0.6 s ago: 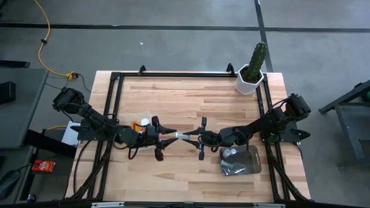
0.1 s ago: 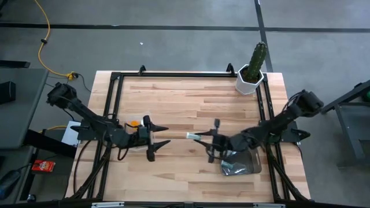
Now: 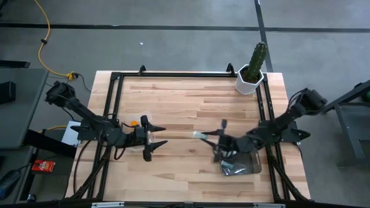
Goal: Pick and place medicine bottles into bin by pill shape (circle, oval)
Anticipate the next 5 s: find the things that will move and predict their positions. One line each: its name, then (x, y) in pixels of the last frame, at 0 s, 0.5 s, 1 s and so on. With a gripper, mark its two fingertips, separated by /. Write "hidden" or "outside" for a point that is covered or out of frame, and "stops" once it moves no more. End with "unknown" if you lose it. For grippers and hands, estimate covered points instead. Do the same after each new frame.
small teal and white medicine bottle: (200, 136) (217, 150) (231, 161) (232, 161) (233, 161) (235, 161) stops
robot's left gripper: (167, 129)/(169, 141) (162, 124)/(164, 135) (162, 125)/(164, 136) (163, 126)/(164, 137) (163, 126)/(163, 137) (162, 125)/(164, 136) (157, 109)/(158, 118) (149, 112)/(149, 112) (148, 116)/(148, 116) stops
robot's right gripper: (200, 138)/(200, 134) (227, 147)/(227, 142) (233, 165)/(233, 161) (232, 165)/(233, 162) (231, 162)/(233, 159) (235, 157)/(239, 150) (229, 139)/(233, 131) (233, 128)/(234, 125) (237, 123)/(237, 123) (240, 119)/(240, 119) (233, 118)/(233, 118)

